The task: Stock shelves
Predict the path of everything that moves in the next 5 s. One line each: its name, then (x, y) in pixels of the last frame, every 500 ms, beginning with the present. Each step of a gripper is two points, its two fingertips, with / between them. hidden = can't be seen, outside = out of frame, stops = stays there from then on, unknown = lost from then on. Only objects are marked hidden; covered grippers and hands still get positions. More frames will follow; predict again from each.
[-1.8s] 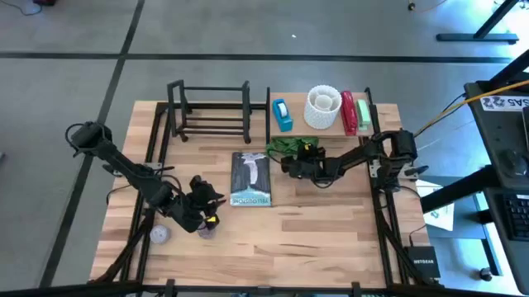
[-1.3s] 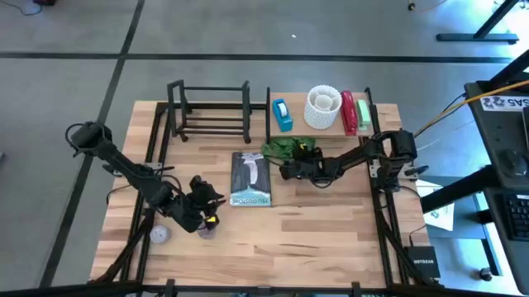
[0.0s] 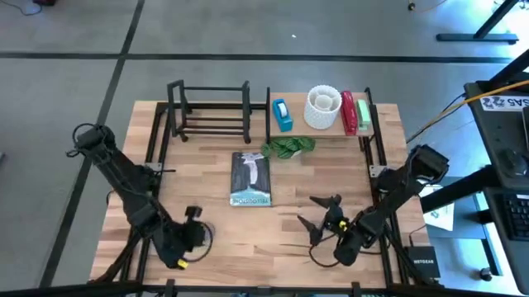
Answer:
mauve round ornament: (203, 231) (205, 231) (207, 230) (217, 228) (227, 225) (237, 223) (240, 221) (251, 224) (306, 214) (318, 170) hidden
left gripper: (202, 223)/(203, 240) (203, 224)/(205, 238) (204, 224)/(207, 237) (214, 221)/(217, 236) (224, 218)/(227, 235) (234, 214)/(237, 233) (236, 214)/(238, 233) (231, 214)/(234, 233) stops
right gripper: (298, 215)/(309, 196) (295, 215)/(307, 197) (293, 215)/(306, 198) (277, 222)/(285, 203) (260, 229)/(263, 207) (244, 235)/(242, 212) (238, 231)/(236, 214) (249, 232)/(250, 215) (303, 223)/(311, 207) (312, 175)/(324, 165) (307, 163)/(318, 152)

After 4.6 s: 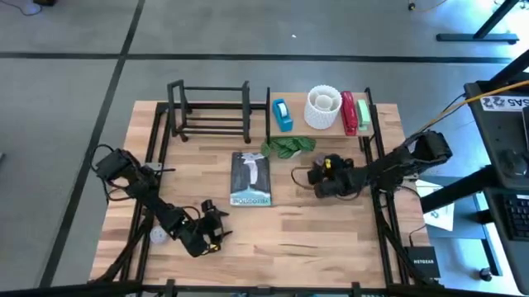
left gripper: (230, 214)/(232, 232) (230, 214)/(232, 232) (202, 216)/(201, 236) (175, 218)/(170, 241) (161, 223)/(157, 244) (159, 225)/(155, 245) (158, 226)/(154, 246) (163, 227)/(157, 246) (162, 228)/(156, 247) (159, 229)/(153, 249) (155, 230)/(151, 248)
right gripper: (313, 166)/(325, 157) (306, 162)/(317, 151) (301, 166)/(314, 155) (295, 170)/(311, 159) (294, 171)/(311, 160) (293, 173)/(309, 162) (291, 177)/(307, 165) (285, 192)/(298, 176) (283, 197)/(296, 180) stops

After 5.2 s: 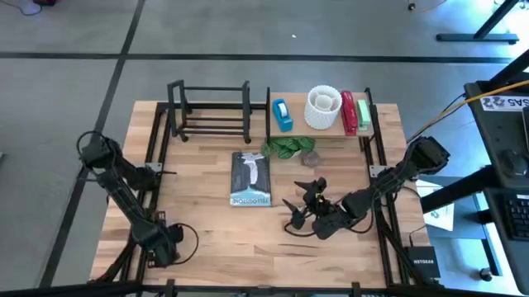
pale lavender round ornament: hidden hidden (236, 223) (243, 227) (249, 229) (253, 229) (256, 228) (257, 230) (254, 232) (248, 231) (246, 229)
left gripper: (154, 231)/(150, 247) (157, 230)/(154, 247) (216, 220)/(211, 235) (245, 219)/(240, 234) (252, 221)/(246, 237) (256, 220)/(249, 236) (258, 219)/(251, 235) (256, 219)/(251, 234) (246, 222)/(243, 239) stops
right gripper: (282, 199)/(294, 182) (282, 199)/(294, 182) (280, 209)/(290, 191) (279, 214)/(288, 195) (279, 214)/(288, 195) (279, 214)/(288, 195) (279, 214)/(288, 196) (276, 223)/(282, 203) (266, 238)/(268, 217) (256, 241)/(256, 221) (252, 240)/(250, 219)

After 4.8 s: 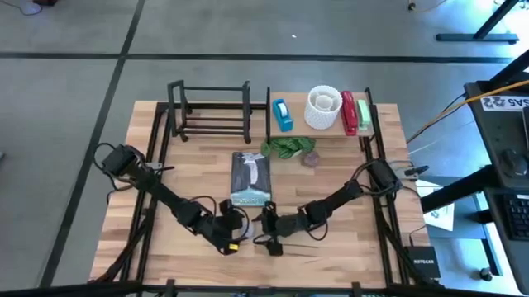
pale lavender round ornament: (246, 229) (246, 229) (245, 228) (245, 225) (249, 224) (260, 227) (313, 206) (333, 174) (333, 162) (332, 159) (332, 157)
left gripper: (245, 219)/(247, 238) (241, 220)/(242, 239) (239, 220)/(240, 240) (244, 217)/(245, 235) (238, 218)/(240, 236) (233, 219)/(236, 238) stops
right gripper: (253, 241)/(251, 220) (250, 238)/(248, 218) (246, 235)/(245, 215) (244, 232)/(244, 216) (246, 232)/(247, 216) (257, 235)/(260, 219) (308, 214)/(317, 199) (326, 179)/(338, 167) (326, 166)/(338, 156) (325, 163)/(338, 153) (324, 160)/(338, 151)

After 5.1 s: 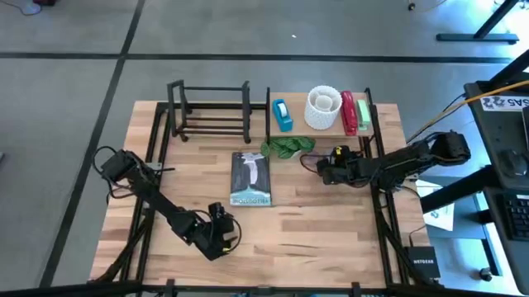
grey and teal book: (250, 179) (250, 179) (250, 179) (250, 179) (246, 180) (241, 181) (241, 181) (241, 181) (247, 177) (229, 162) (228, 93)
left gripper: (234, 217)/(237, 237) (234, 217)/(237, 237) (220, 214)/(226, 235) (227, 206)/(233, 227) (215, 203)/(223, 223) (197, 200)/(207, 219) (198, 201)/(209, 219) (207, 203)/(217, 223) (206, 205)/(214, 225) (189, 204)/(201, 223) (193, 204)/(204, 223)
right gripper: (323, 159)/(339, 150) (318, 159)/(337, 147) (283, 206)/(294, 187) (271, 193)/(274, 174) (256, 200)/(261, 185) (241, 212)/(251, 201) (240, 192)/(258, 180) (241, 188)/(254, 176) (246, 183)/(255, 176) (232, 164)/(239, 157) (229, 101)/(235, 97)

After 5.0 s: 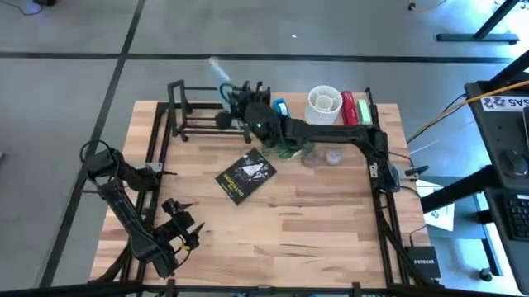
grey and teal book: (228, 93) (223, 93) (231, 95) (240, 97) stops
right gripper: (229, 101)/(235, 97) (222, 98)/(229, 95) (229, 97)/(236, 94) (237, 96)/(243, 94) (238, 95)/(245, 93) stops

